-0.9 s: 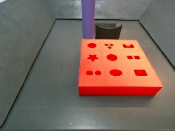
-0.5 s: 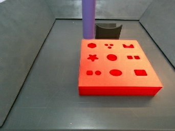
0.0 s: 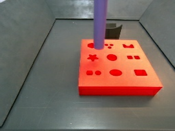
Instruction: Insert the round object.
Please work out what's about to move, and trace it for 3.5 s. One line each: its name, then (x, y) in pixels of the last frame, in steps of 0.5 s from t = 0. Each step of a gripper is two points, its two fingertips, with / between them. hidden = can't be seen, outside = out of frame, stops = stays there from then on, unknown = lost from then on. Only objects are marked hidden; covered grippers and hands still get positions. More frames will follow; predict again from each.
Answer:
purple cylinder peg: (100, 23) (108, 25) (115, 29) (122, 34) (118, 34) (115, 34) (114, 39) (114, 43)
gripper: outside (118, 0)/(102, 1) (124, 7)/(109, 8) (132, 14)/(117, 15) (127, 14)/(113, 15) (124, 15)/(109, 15) (122, 20)/(108, 20) (122, 33)/(109, 33)

